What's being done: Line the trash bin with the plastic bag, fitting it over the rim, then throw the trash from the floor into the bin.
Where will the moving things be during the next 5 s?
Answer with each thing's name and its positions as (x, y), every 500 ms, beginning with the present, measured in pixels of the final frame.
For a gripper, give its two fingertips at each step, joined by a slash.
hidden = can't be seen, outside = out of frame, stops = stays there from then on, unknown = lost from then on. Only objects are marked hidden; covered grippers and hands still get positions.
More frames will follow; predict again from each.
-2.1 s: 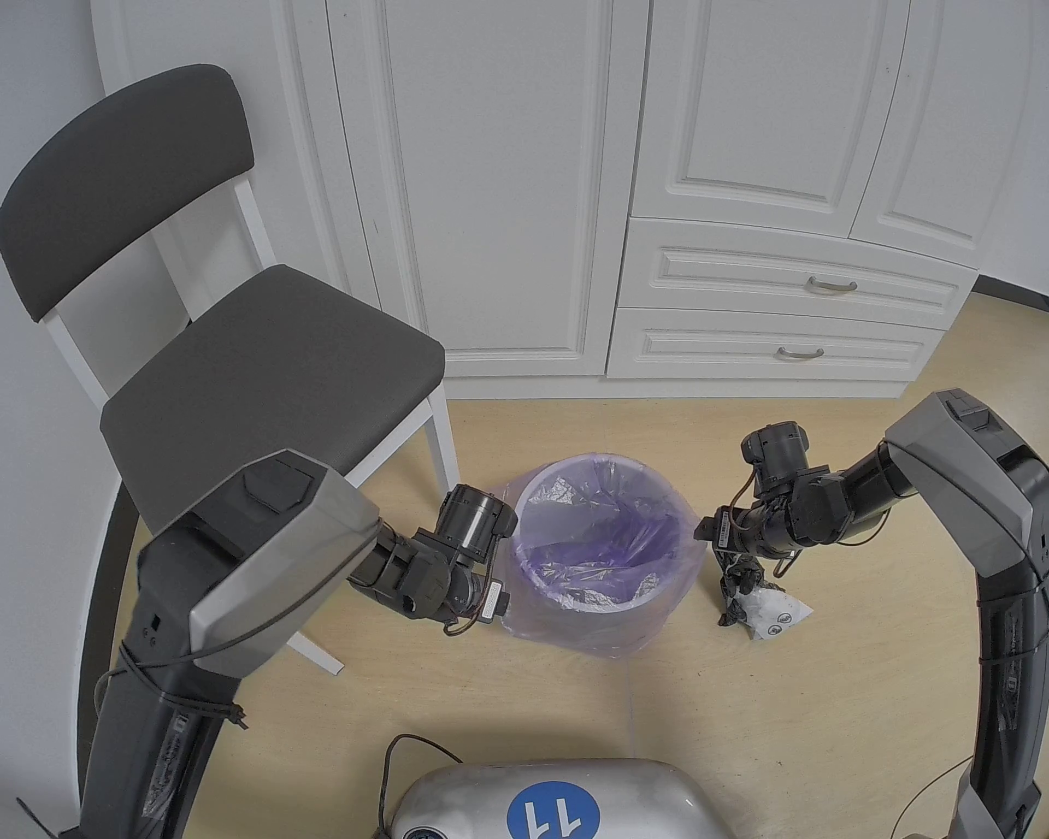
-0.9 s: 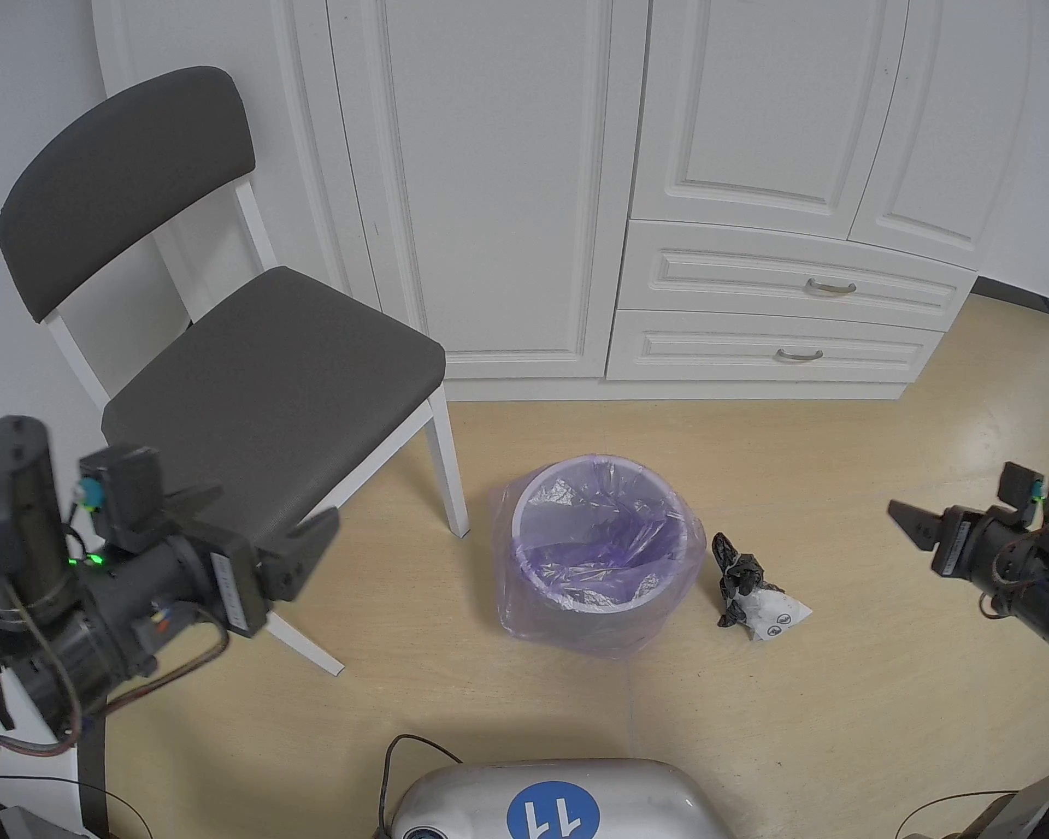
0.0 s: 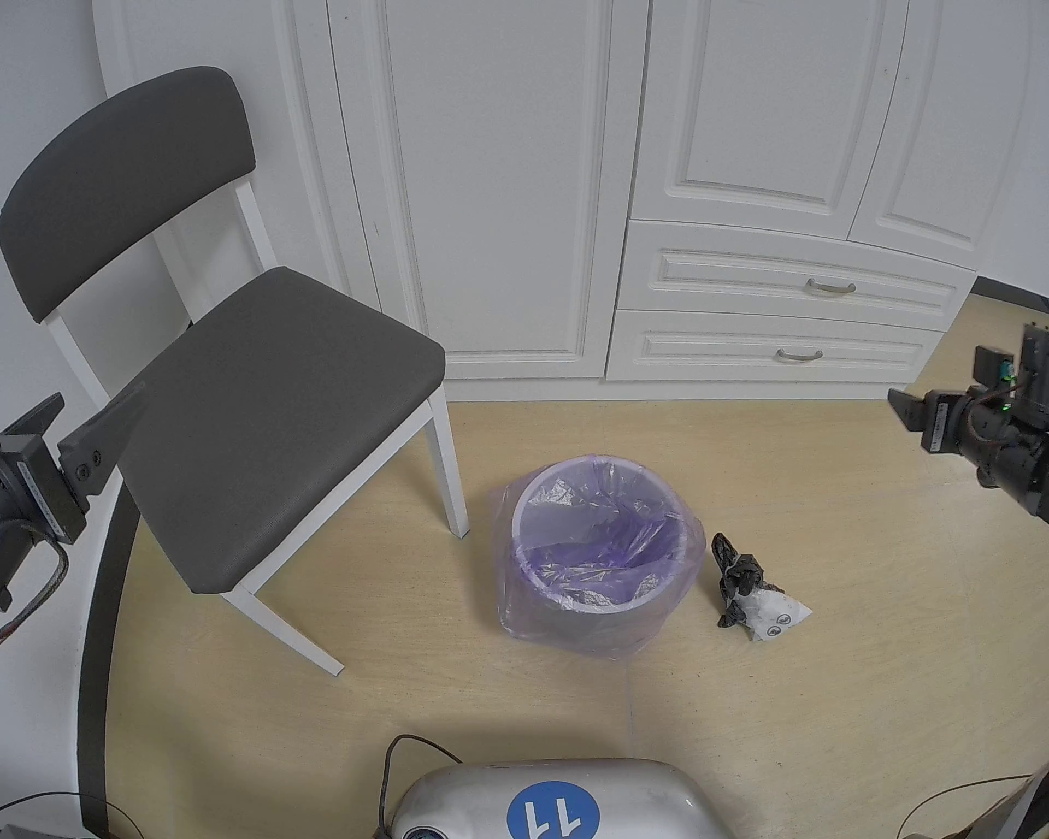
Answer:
black and white crumpled plastic trash: (757, 593) (757, 593) (757, 593) (757, 593) (759, 592) (758, 591) (757, 584) (757, 575) stops
robot's left gripper: (64, 405)/(144, 396) (78, 393)/(163, 384) (94, 401)/(183, 394) (90, 406)/(178, 396) (88, 395)/(176, 382) (86, 395)/(173, 381) (89, 397)/(177, 384) (92, 401)/(180, 388) (96, 406)/(185, 396) (101, 413)/(191, 408) (108, 411)/(200, 412)
robot's right gripper: (892, 397)/(958, 398) (798, 479)/(854, 479) (752, 549)/(803, 549) (725, 591)/(774, 585) (722, 603)/(771, 594) (726, 575)/(775, 573) (723, 578)/(772, 576) (743, 579)/(747, 579) (748, 573)/(751, 573) (757, 530)/(760, 531) (761, 548)/(765, 550)

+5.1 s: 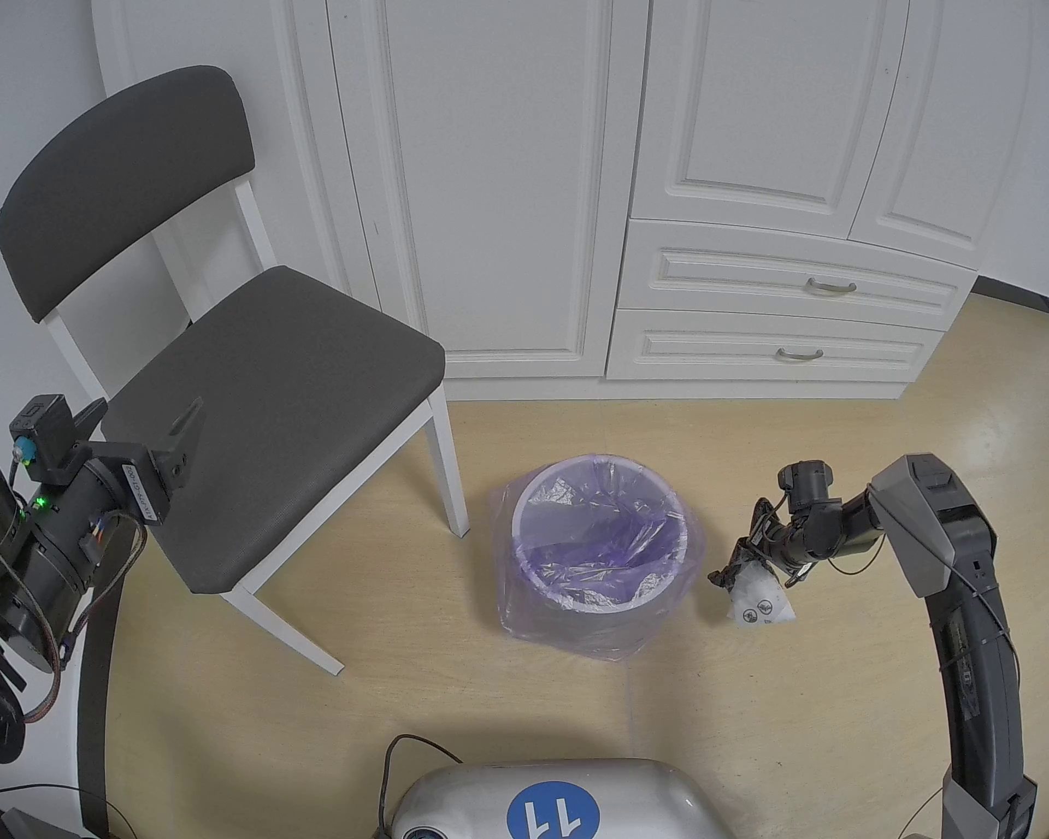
black and white crumpled plastic trash: (756, 570) (758, 578) (760, 587) (795, 555) (853, 482) (859, 429) (815, 416) (778, 394) (719, 393) (650, 444) (625, 498)
robot's left gripper: (108, 410)/(201, 410) (106, 407)/(200, 411) (111, 410)/(210, 432) (113, 415)/(212, 440) (108, 411)/(206, 435) (106, 410)/(205, 434) (106, 410)/(205, 434) (106, 410)/(205, 434) (106, 409)/(205, 433) (104, 408)/(203, 432) (88, 398)/(185, 416)
robot's right gripper: (762, 553)/(766, 555) (766, 544)/(769, 547) (752, 582)/(756, 584) (784, 535)/(788, 537) (865, 452)/(869, 453) (867, 425)/(873, 426) (819, 386)/(825, 387) (786, 379)/(792, 380) (736, 355)/(743, 356) (641, 447)/(648, 448) (633, 488)/(638, 489)

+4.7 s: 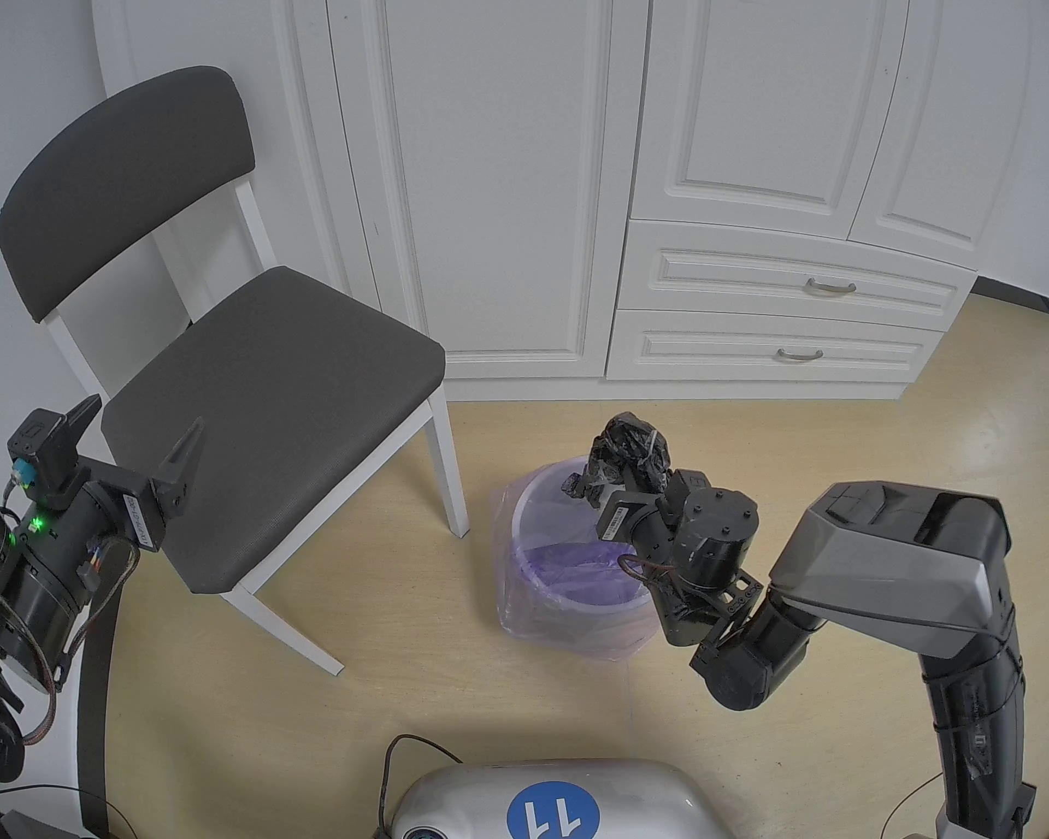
black and white crumpled plastic trash: (624, 474) (626, 515) (620, 539) (589, 518) (586, 510) (602, 509) (606, 515) (602, 528) (597, 540) (597, 533) (598, 522)
robot's left gripper: (102, 407)/(201, 430) (84, 397)/(181, 414) (81, 396)/(177, 413) (85, 404)/(182, 422) stops
robot's right gripper: (632, 467)/(637, 467) (629, 505)/(634, 506) (618, 524)/(624, 525) (592, 492)/(597, 493) (579, 495)/(584, 496) (615, 492)/(620, 493) (583, 510)/(587, 511) (569, 513)/(574, 514) (598, 526)/(602, 527) (599, 524)/(603, 524) (577, 523)/(624, 531)

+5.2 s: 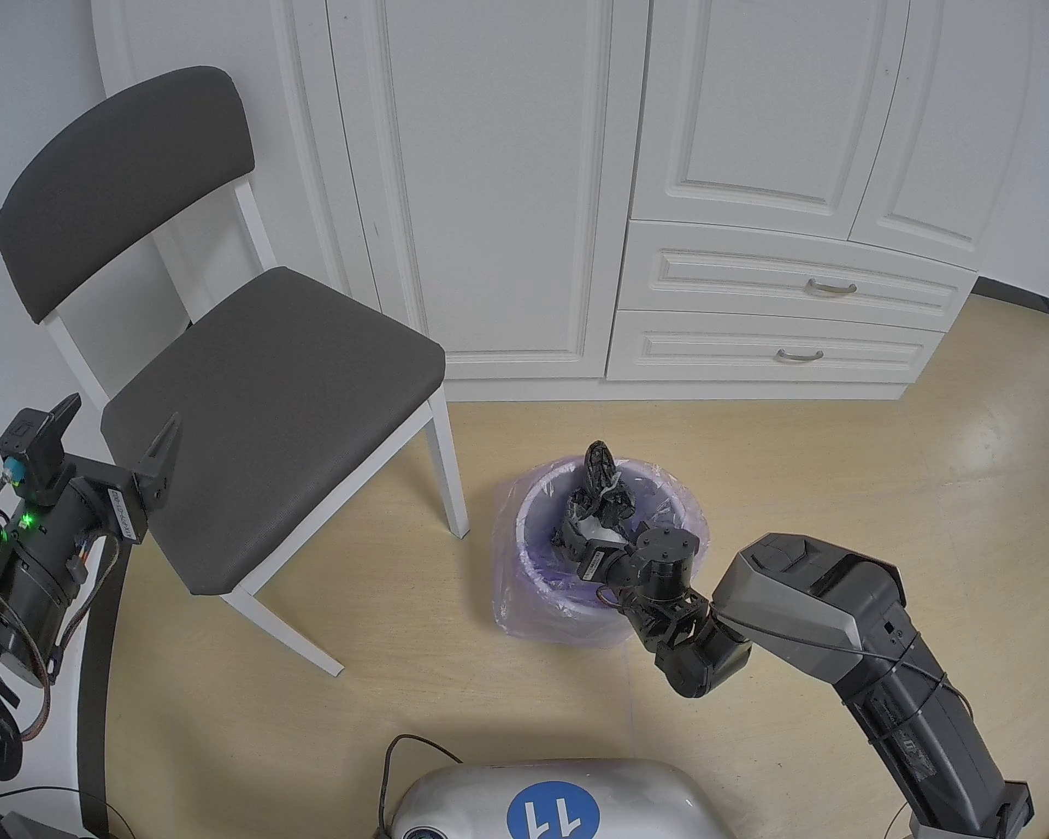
robot's left gripper: (82, 405)/(178, 425) (81, 404)/(176, 423) (78, 402)/(174, 421) (80, 404)/(175, 424) (109, 440)/(203, 459) (128, 413)/(218, 421) (104, 367)/(195, 371) (1, 270)/(80, 252) outside outside outside
robot's right gripper: (570, 523)/(631, 533) (571, 512)/(635, 523) (585, 492)/(655, 498) (668, 515)/(739, 502) (780, 576)/(845, 560) (831, 516)/(892, 515) (851, 484)/(912, 488) (1001, 289)/(1048, 324) outside outside outside

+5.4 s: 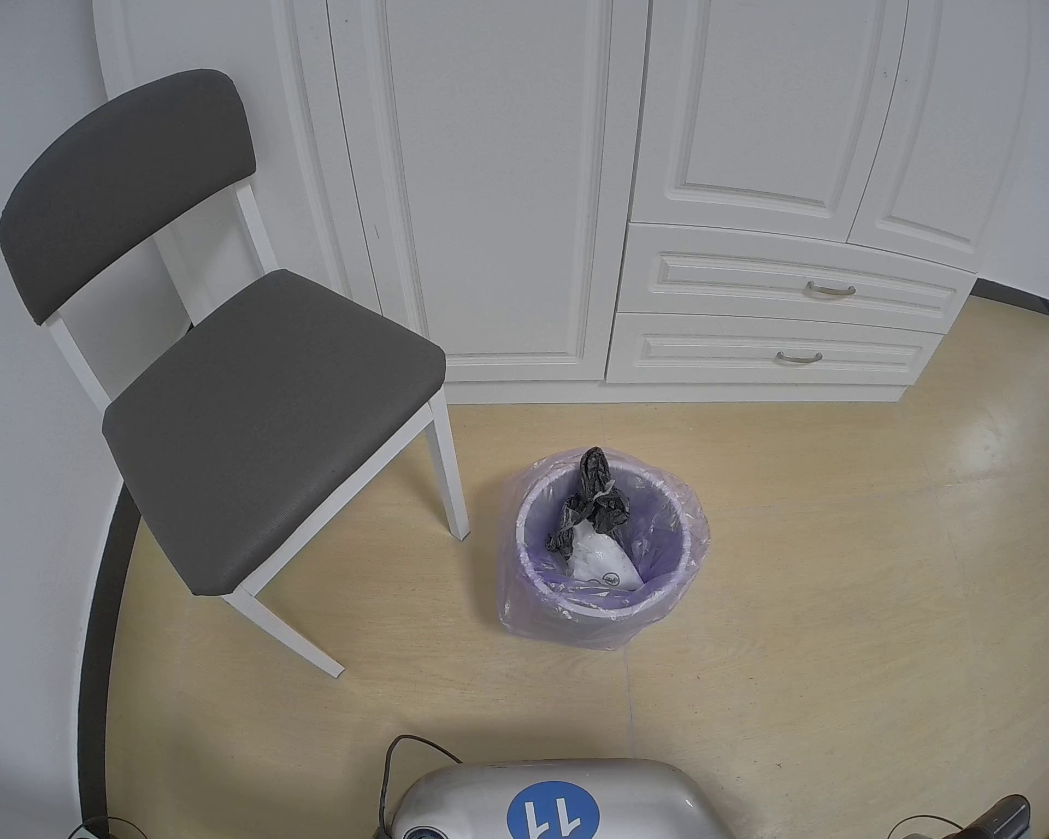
robot's left gripper: outside outside outside outside/(41, 682) (29, 695)/(104, 728) (47, 706)/(123, 745) stops
robot's right gripper: outside outside outside outside outside outside (1012, 677)/outside (991, 698)/(1042, 667) (993, 696)/(1044, 669) (975, 715)/(1032, 677) (976, 714)/(1033, 677)

